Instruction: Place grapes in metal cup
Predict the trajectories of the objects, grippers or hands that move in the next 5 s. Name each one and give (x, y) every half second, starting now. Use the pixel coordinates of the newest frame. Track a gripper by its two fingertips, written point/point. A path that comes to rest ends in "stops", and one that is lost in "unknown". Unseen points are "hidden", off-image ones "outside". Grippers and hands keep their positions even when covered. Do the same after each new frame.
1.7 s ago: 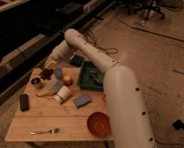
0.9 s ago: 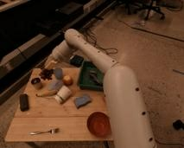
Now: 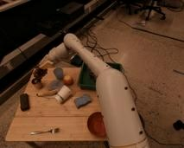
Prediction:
bunch of dark grapes: (40, 74) (39, 74) (38, 75) (37, 75) (37, 75) (36, 75) (36, 75) (36, 76) (35, 77) (34, 77) (33, 78)
robot's right gripper: (40, 67)/(40, 66) (38, 67)/(38, 66) (37, 68)/(37, 67) (35, 67)/(35, 66) (35, 68)/(35, 67) (34, 67)/(34, 67) (34, 67)/(34, 66) (35, 68)/(35, 67) (33, 69)/(33, 68) (32, 69)/(32, 68) (32, 71)/(32, 70)

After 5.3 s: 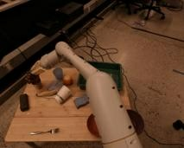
bunch of dark grapes: (33, 79) (33, 79) (34, 80) (34, 80) (34, 80) (34, 80) (34, 80) (36, 80) (37, 80) (35, 80) (35, 80)
robot's right gripper: (32, 72)/(31, 71) (32, 74)/(32, 73) (33, 75)/(33, 74) (34, 74)/(34, 73) (32, 76)/(32, 71) (32, 76)/(32, 70) (32, 77)/(32, 70) (32, 77)/(33, 71) (32, 77)/(33, 71) (30, 76)/(30, 70) (30, 74)/(30, 71)

